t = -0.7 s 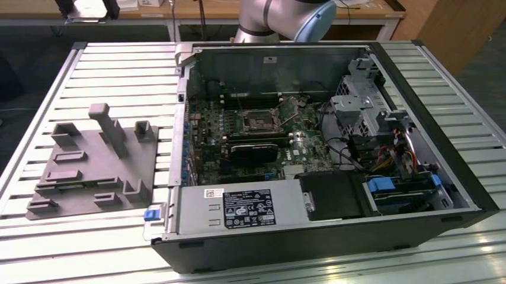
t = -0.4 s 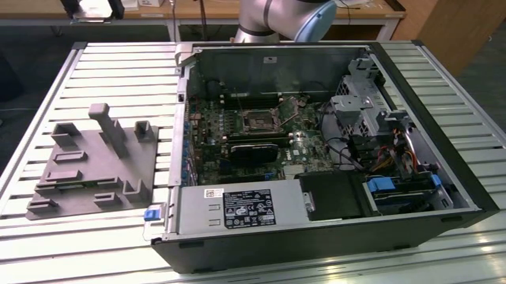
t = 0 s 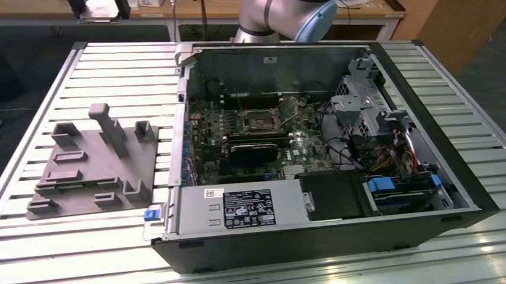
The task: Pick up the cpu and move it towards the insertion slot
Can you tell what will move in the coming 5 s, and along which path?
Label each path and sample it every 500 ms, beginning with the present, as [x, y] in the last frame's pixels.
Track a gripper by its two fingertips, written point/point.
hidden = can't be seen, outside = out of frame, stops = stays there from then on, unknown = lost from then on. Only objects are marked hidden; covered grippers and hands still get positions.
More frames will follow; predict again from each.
silver CPU chip: [101, 9] [110, 10] [119, 11] [131, 13] [142, 14] [154, 16] [173, 19] [192, 22] [209, 23] [221, 23] [231, 24]
gripper: [124, 15]/[87, 15] [132, 15]/[95, 15] [142, 15]/[105, 15] [154, 16]/[118, 15] [165, 18]/[131, 18] [173, 21]/[139, 20] [191, 24]/[158, 23] [210, 26]/[179, 26] [225, 27]/[194, 27] [237, 28]/[207, 28] [247, 28]/[218, 28]

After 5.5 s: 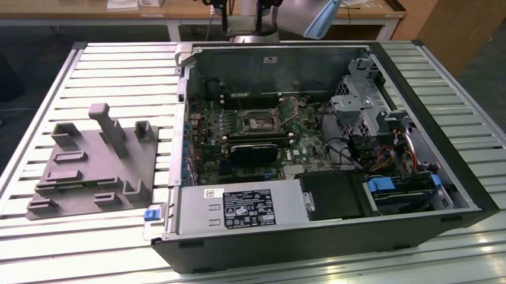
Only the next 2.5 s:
silver CPU chip: [241, 24] [247, 25] [252, 27] [258, 28] [263, 29] [266, 30]
gripper: [256, 29]/[228, 28] [261, 30]/[233, 29] [266, 30]/[239, 30] [271, 32]/[244, 32] [276, 33]/[250, 33] [282, 34]/[256, 34]

